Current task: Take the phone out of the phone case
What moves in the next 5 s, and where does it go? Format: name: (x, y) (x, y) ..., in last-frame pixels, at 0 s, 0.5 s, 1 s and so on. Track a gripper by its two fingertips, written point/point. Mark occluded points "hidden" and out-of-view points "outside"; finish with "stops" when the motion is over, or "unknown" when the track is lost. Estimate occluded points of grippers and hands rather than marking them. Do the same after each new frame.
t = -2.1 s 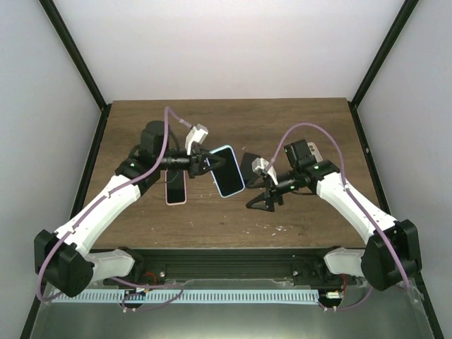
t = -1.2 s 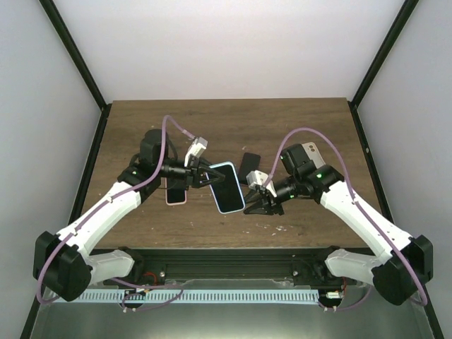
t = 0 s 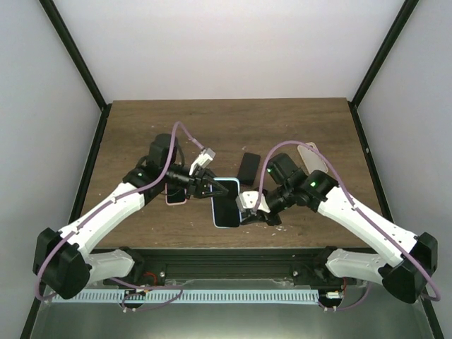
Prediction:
black phone: (226, 202) (226, 193) (226, 185) (226, 181) (227, 180) (234, 178) (243, 175) (252, 171) (256, 171) (260, 170) (260, 172)
light blue phone case: (226, 202) (226, 193) (226, 185) (226, 181) (227, 180) (234, 178) (243, 175) (253, 171) (257, 171) (261, 170) (261, 172)
robot's left gripper: (228, 189)/(227, 191) (228, 183)/(228, 184) (227, 172)/(227, 173) (227, 173)/(227, 175) (228, 171)/(228, 172) (230, 166)/(231, 169) (219, 167)/(230, 174) (241, 189)/(250, 198) (247, 187)/(258, 198) (242, 184)/(252, 194) (247, 182)/(256, 192)
robot's right gripper: (242, 224)/(240, 219) (240, 212)/(239, 208) (239, 195)/(239, 193) (235, 198)/(235, 186) (232, 191)/(231, 182) (235, 190)/(235, 189) (249, 186)/(249, 186) (253, 182)/(254, 182) (259, 184)/(260, 185) stops

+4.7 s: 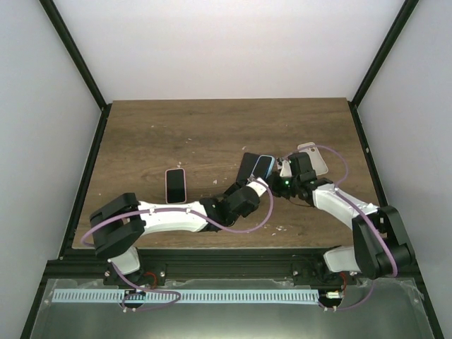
black phone: (261, 172) (260, 171) (261, 171) (259, 169) (259, 170) (259, 171) (258, 168) (239, 165) (219, 161) (210, 167) (216, 168)
light blue phone case: (262, 172) (261, 171) (262, 171) (261, 170) (261, 170) (261, 171) (261, 169) (272, 155) (283, 141) stops
robot's left gripper: (245, 183)/(255, 193) (249, 183)/(258, 192) (248, 179)/(256, 188) (254, 179)/(255, 180) (255, 182)/(256, 183) (255, 183)/(256, 184) (253, 183)/(254, 184) (251, 191)/(252, 192) (221, 171)/(222, 171) (211, 175)/(212, 176) (216, 174)/(220, 178)
robot's right gripper: (259, 185)/(260, 185) (259, 185)/(260, 185) (258, 183)/(259, 184) (257, 180)/(258, 180) (260, 180)/(261, 180) (261, 181)/(262, 181) (259, 180)/(260, 180) (279, 168)/(281, 168) (283, 153)/(284, 153) stops

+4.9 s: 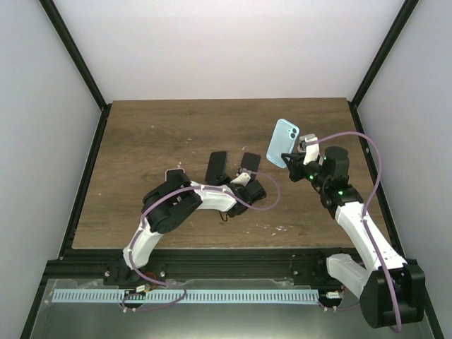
light blue phone case: (282, 143) (281, 142) (282, 138) (284, 159) (285, 165) (288, 164) stops
robot's left gripper: (216, 174)/(220, 178) (219, 172)/(228, 182) (203, 147)/(224, 159) (185, 160)/(204, 170) (185, 158)/(203, 168) (185, 158)/(203, 168) (185, 158)/(203, 168) (175, 158)/(197, 166) (155, 169)/(181, 168) (159, 181)/(184, 180) (165, 183)/(189, 182)
robot's right gripper: (283, 155)/(284, 154) (283, 153)/(284, 153) (293, 147)/(294, 147) (290, 170)/(290, 170) (292, 173)/(293, 173) (295, 172)/(296, 172) (297, 169)/(301, 169) (298, 158)/(304, 157) (279, 161)/(285, 158) stops

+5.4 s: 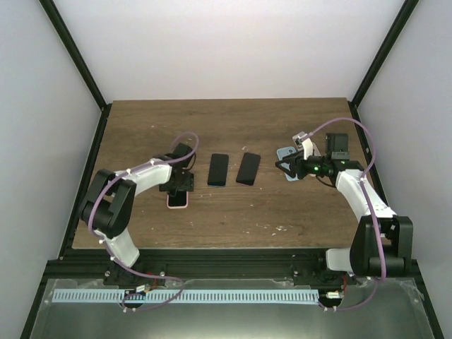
phone in pink case: (177, 190) (215, 216) (226, 221) (226, 221) (226, 221) (226, 222) (229, 216) (234, 204) (238, 192) (242, 180) (244, 176)
robot's left gripper: (169, 186)/(188, 186) (216, 203)/(231, 216) (224, 206)/(239, 226) (169, 164)/(195, 172) (152, 177)/(179, 180) (152, 176)/(179, 180) (152, 176)/(178, 180) (173, 180)/(191, 179) (212, 183)/(224, 182) (231, 178)/(238, 177) (236, 172)/(241, 171)
robot's right gripper: (276, 164)/(283, 159) (276, 164)/(283, 160) (277, 163)/(283, 158) (247, 196)/(248, 176) (240, 233)/(228, 208) (238, 233)/(226, 211) (237, 229)/(231, 212) (242, 210)/(244, 191) (244, 195)/(254, 179) (243, 191)/(254, 177) (244, 189)/(255, 174)

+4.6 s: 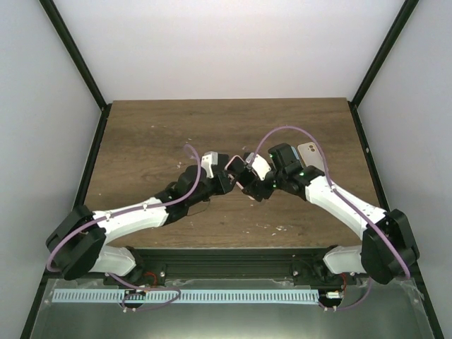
phone in pink case: (243, 177) (244, 176) (243, 178) (231, 189) (221, 206) stops
robot's left gripper: (233, 175)/(240, 174) (237, 171)/(241, 170) (241, 169)/(242, 169) (225, 177)/(226, 178) (219, 199)/(219, 200) (218, 200)/(218, 202) (219, 199)/(219, 201) stops
robot's right gripper: (243, 191)/(254, 176) (244, 190)/(255, 175) (244, 190)/(255, 175) (242, 198)/(250, 173) (247, 220)/(244, 205) (241, 228)/(238, 216) (240, 227)/(237, 215) (240, 227)/(238, 218) (240, 226)/(238, 220) (241, 225)/(239, 220) (237, 220)/(235, 211)

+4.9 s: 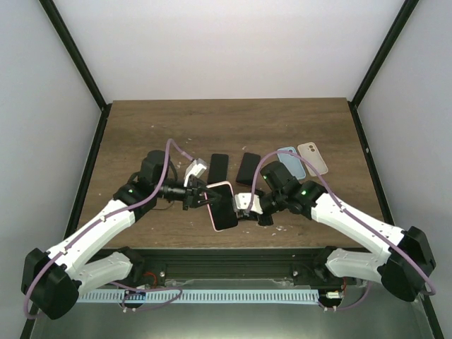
phone in pink case: (222, 206) (221, 206) (221, 202) (222, 198) (235, 195) (246, 198) (254, 205) (256, 206) (257, 207) (258, 205) (258, 203)
robot's left gripper: (221, 197)/(221, 198) (220, 197)/(221, 198) (221, 195)/(221, 197) (220, 188)/(221, 189) (193, 158)/(206, 163) (226, 197)/(239, 207) (250, 214)/(261, 225) (253, 221)/(262, 232) (252, 218)/(265, 231) (253, 219)/(263, 228) (252, 217)/(262, 226)
robot's right gripper: (237, 219)/(236, 214) (232, 219)/(231, 208) (229, 214)/(226, 205) (227, 207)/(227, 206) (240, 205)/(241, 205) (249, 205)/(250, 206) (257, 221)/(259, 222) (259, 219)/(260, 219) (259, 220)/(260, 221) (260, 218)/(261, 219) (260, 216)/(261, 217)

